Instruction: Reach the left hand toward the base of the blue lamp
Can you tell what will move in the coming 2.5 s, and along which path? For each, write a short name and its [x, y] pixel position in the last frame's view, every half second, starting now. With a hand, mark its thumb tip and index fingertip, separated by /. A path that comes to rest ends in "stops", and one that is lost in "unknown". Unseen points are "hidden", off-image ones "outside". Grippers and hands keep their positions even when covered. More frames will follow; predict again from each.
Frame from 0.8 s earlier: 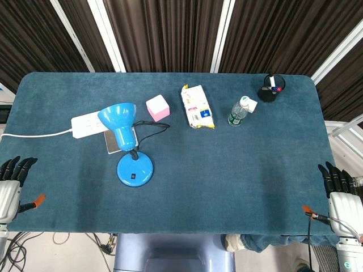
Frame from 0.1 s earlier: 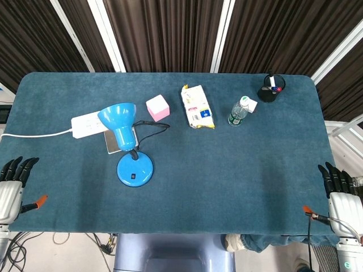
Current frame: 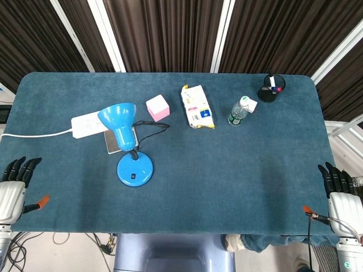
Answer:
left robot hand: [49, 196]/[41, 159] [84, 196]/[88, 167] [110, 195]/[122, 173] [120, 194]/[133, 174] stops

